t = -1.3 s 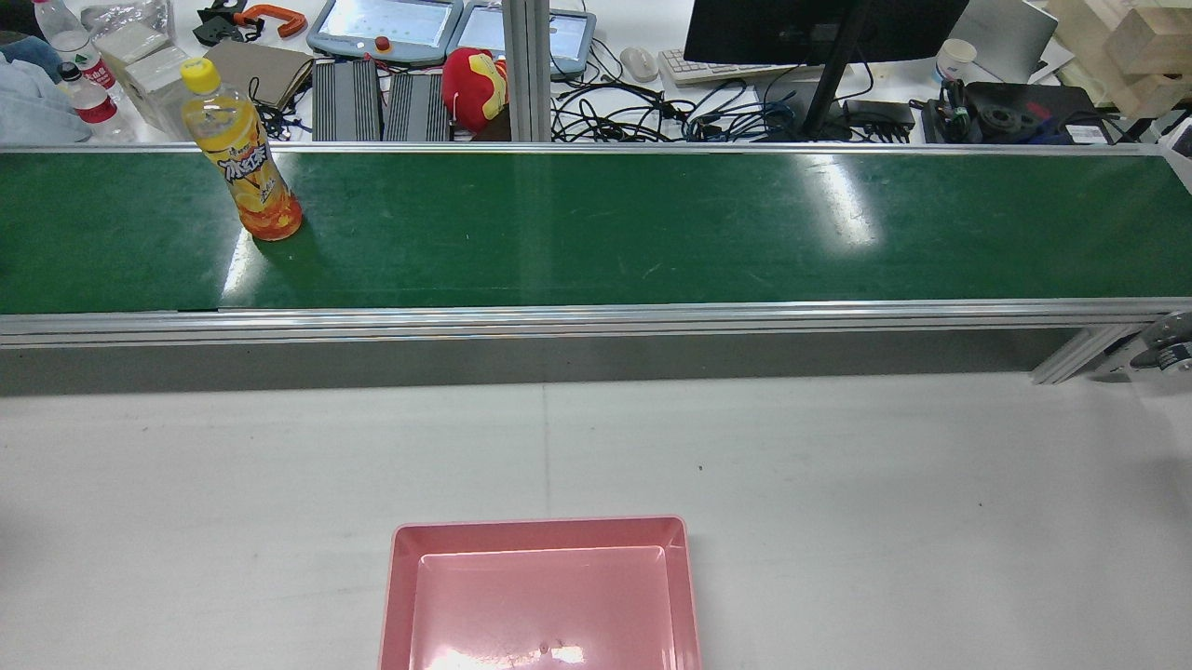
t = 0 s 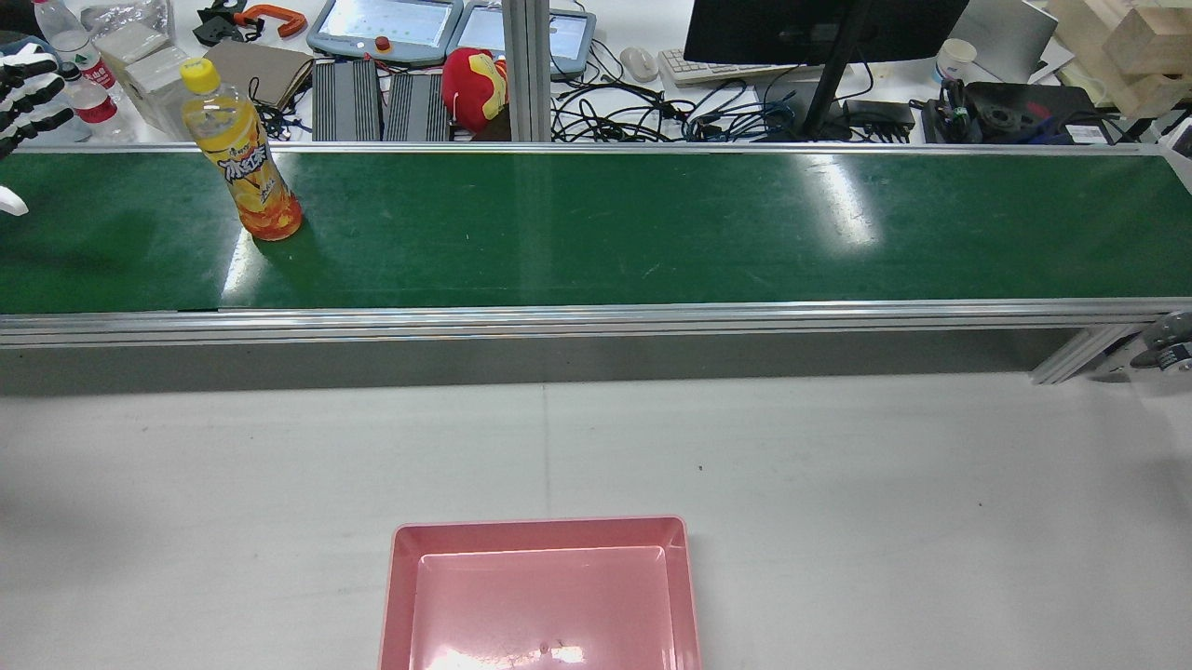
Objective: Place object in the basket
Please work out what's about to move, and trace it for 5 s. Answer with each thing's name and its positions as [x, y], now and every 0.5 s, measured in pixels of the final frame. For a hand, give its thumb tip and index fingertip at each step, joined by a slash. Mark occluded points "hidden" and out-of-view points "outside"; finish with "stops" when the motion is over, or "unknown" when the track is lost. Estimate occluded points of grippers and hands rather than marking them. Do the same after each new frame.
orange drink bottle with yellow cap: [242, 156] [242, 156] [242, 156] [242, 156] [242, 156] [234, 156] [197, 157] [193, 176] [272, 271] [380, 442] [472, 583]
white and black robot hand: [24, 210]/[43, 48] [92, 214]/[109, 59] [160, 219]/[175, 70] [228, 223]/[241, 80] [258, 205]/[280, 84] [262, 174]/[292, 93] [226, 145]/[247, 95] [227, 154]/[241, 116] [314, 265]/[335, 214] [432, 461]/[459, 376] [507, 615]/[557, 517]

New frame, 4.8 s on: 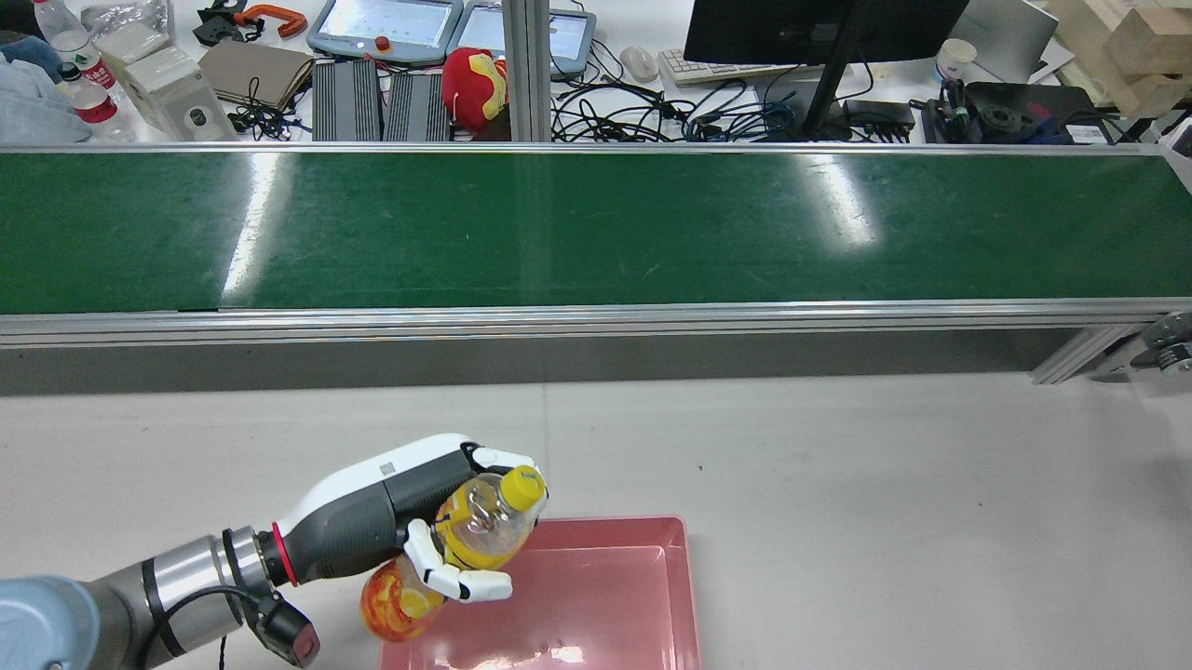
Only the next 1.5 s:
orange drink bottle with yellow cap: [451, 553] [511, 640] [488, 654] [429, 668]
white and black robot hand: [509, 588]/[540, 482] [503, 667]/[588, 582] [508, 668]/[602, 581] [480, 580]/[577, 499]

